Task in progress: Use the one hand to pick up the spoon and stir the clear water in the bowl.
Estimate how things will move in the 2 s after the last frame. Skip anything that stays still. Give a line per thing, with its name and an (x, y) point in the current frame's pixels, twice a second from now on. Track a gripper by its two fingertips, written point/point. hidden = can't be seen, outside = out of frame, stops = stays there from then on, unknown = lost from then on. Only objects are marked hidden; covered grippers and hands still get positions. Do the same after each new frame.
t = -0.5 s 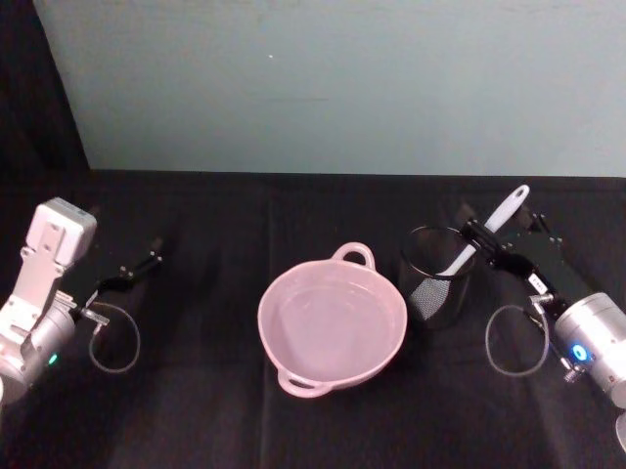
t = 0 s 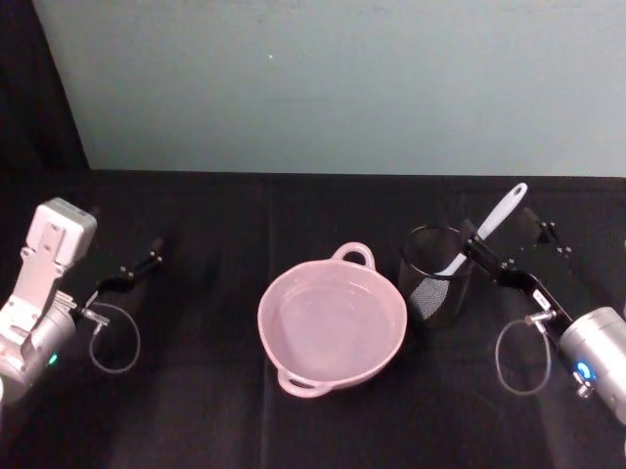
robot's right gripper: (465, 232)/(522, 219) (482, 261)/(547, 241) (526, 290)/(597, 276) (539, 299)/(609, 290) (538, 299)/(608, 289)

